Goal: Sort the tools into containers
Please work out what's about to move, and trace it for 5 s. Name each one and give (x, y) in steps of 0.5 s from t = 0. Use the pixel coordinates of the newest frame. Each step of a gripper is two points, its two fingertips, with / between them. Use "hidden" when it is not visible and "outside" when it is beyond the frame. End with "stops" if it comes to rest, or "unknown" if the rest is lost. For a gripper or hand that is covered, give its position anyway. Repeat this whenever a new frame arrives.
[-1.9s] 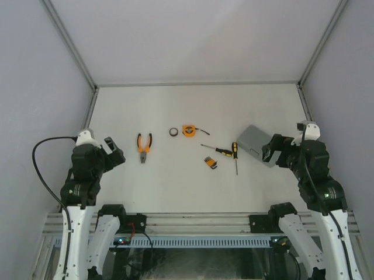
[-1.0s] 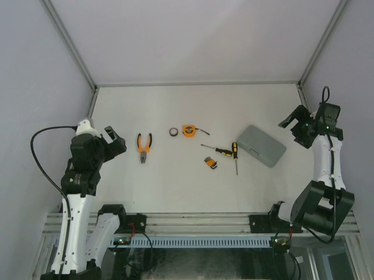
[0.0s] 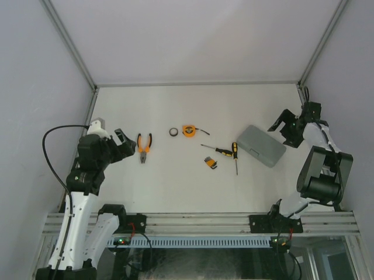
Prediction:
grey plastic tool case: (261, 146) (251, 148) (247, 149) (244, 150) (229, 154) (217, 157) (217, 157) (217, 157) (217, 157) (213, 158) (208, 163)
black and yellow screwdriver: (217, 150) (217, 151) (216, 152) (215, 153) (207, 156) (196, 157) (195, 157) (194, 157) (194, 157) (192, 157) (188, 158)
black and yellow screwdriver: (236, 157) (235, 157) (233, 158) (230, 159) (215, 161) (201, 161) (201, 161) (201, 161) (201, 161) (198, 161) (191, 162)
hex key set in orange holder: (210, 163) (210, 163) (210, 163) (210, 163) (202, 163) (189, 164) (187, 164) (186, 164) (186, 164) (184, 164) (179, 164)
robot's left gripper: (118, 149)/(135, 143) (122, 150)/(139, 144) (124, 150)/(140, 145) (128, 150)/(143, 146) (131, 151)/(146, 146) (136, 151)/(152, 148) (146, 150)/(161, 147) (149, 148)/(164, 144) (148, 148)/(163, 143) (148, 153)/(163, 147) (153, 156)/(167, 151)
robot's right gripper: (269, 130)/(284, 142) (254, 139)/(270, 147) (253, 135)/(268, 142) (244, 144)/(259, 149) (227, 151)/(243, 155) (214, 157)/(230, 162) (230, 157)/(243, 163) (229, 154)/(244, 159) (221, 149)/(235, 153) (220, 155)/(230, 157) (209, 164)/(219, 164)

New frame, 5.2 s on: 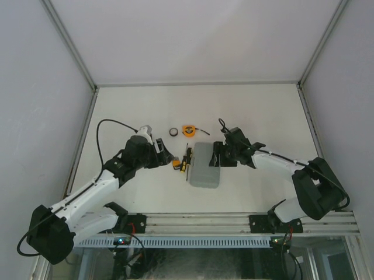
grey plastic tool case: (206, 165) (214, 166) (217, 166) (217, 166) (217, 166) (217, 166) (217, 166) (216, 166) stops
robot's left gripper: (160, 160)/(173, 157) (172, 160)/(185, 158) (187, 154)/(196, 154) (196, 158)/(202, 158) (198, 161)/(205, 161) (198, 161)/(205, 161) (199, 160)/(205, 160) (198, 159)/(204, 160) (197, 160)/(204, 160) (196, 161)/(202, 161) (182, 162)/(185, 162)
robot's right gripper: (212, 164)/(221, 164) (222, 167)/(236, 167) (227, 158)/(240, 163) (224, 160)/(235, 164) (221, 165)/(231, 169) (220, 165)/(230, 168) (220, 164)/(230, 168) (220, 164)/(230, 167) (220, 164)/(229, 167) (220, 163)/(229, 166) (220, 161)/(228, 164)

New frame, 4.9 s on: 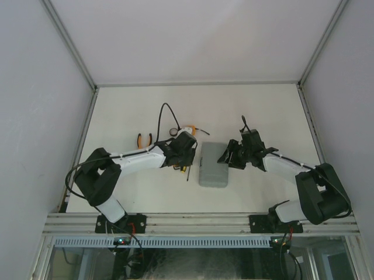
robot's left gripper: (184, 161)/(188, 162) (181, 155)/(187, 156) (195, 156)/(202, 157) (196, 156)/(201, 156) (197, 159)/(203, 159) (196, 159)/(200, 159) (198, 159)/(202, 159) (201, 158)/(201, 158) (202, 157)/(202, 157) (199, 154)/(199, 154) (201, 153)/(201, 153)
robot's right gripper: (220, 161)/(228, 165) (221, 160)/(229, 164) (221, 161)/(229, 164) (220, 161)/(229, 164) (220, 161)/(229, 164) (219, 161)/(228, 164) (219, 161)/(227, 164) (219, 161)/(228, 164) (223, 161)/(234, 165) (229, 155)/(243, 160) (232, 153)/(246, 159)

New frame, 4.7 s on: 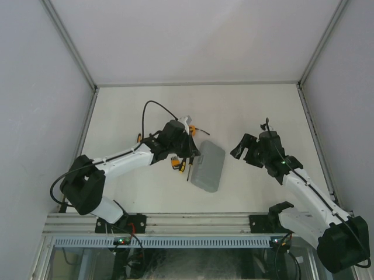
grey plastic tool case: (208, 166) (206, 164) (212, 169) (214, 171) (217, 173) (221, 177) (226, 180) (227, 181) (227, 181) (227, 181) (224, 176)
robot's left gripper: (200, 154)/(200, 154) (201, 151)/(201, 151) (200, 150)/(200, 150) (200, 150)/(200, 150) (199, 152)/(199, 152) (201, 163)/(201, 163) (199, 167)/(200, 167) (185, 159)/(192, 159) (179, 154)/(184, 154) (178, 154)/(181, 154) (170, 156)/(172, 155)
robot's right gripper: (232, 153)/(246, 158) (234, 151)/(248, 157) (236, 152)/(246, 155) (222, 168)/(232, 170) (227, 172)/(235, 173) (237, 165)/(246, 168) (236, 161)/(245, 164) (231, 161)/(245, 163) (234, 169)/(245, 171) (234, 172)/(245, 174) (234, 168)/(243, 169)

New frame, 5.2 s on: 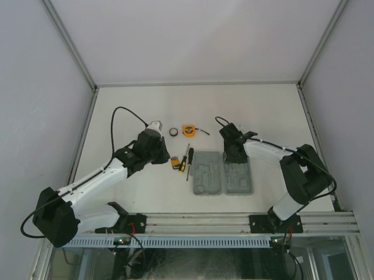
orange-handled pliers: hidden hidden hidden hidden (144, 148) (144, 148) (144, 148) (144, 148) (144, 148) (146, 145) (151, 137)
robot's left gripper: (167, 156)/(169, 156) (159, 158)/(166, 158) (146, 148)/(162, 146) (122, 141)/(139, 135) (117, 140)/(129, 134) (125, 139)/(135, 136) (130, 143)/(138, 141) (135, 144)/(141, 143) (135, 145)/(139, 144) (136, 142)/(137, 141) (142, 131)/(143, 130)
robot's right gripper: (229, 162)/(238, 162) (226, 155)/(235, 155) (226, 143)/(241, 143) (238, 149)/(254, 151) (235, 157)/(249, 159) (233, 160)/(246, 162) (229, 161)/(242, 163) (227, 163)/(239, 164) (227, 163)/(239, 164) (227, 162)/(240, 163) (228, 159)/(241, 159)

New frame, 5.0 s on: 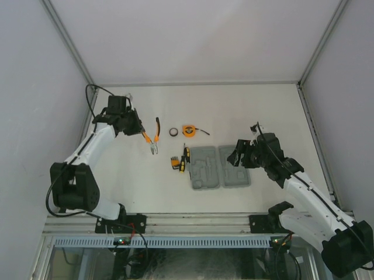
orange-handled pliers: (151, 136) (165, 137) (181, 141) (187, 144) (188, 145) (189, 146) (192, 151) (195, 150) (199, 147) (203, 147) (207, 155)
robot's left gripper: (143, 131)/(144, 130) (164, 129)/(165, 129) (176, 133)/(177, 132) (183, 136)/(184, 136) (184, 137)/(185, 137) (187, 139)/(187, 140) (193, 142)/(193, 143) (192, 141)/(192, 142) (187, 137)/(189, 142) (178, 135)/(182, 141) (168, 136)/(176, 142)
robot's right gripper: (228, 159)/(240, 159) (204, 157)/(215, 153) (196, 140)/(200, 138) (191, 139)/(192, 137) (192, 143)/(199, 137) (191, 160)/(198, 145) (187, 163)/(190, 148) (187, 164)/(187, 155) (190, 161)/(191, 151) (198, 152)/(203, 143) (207, 161)/(209, 149)

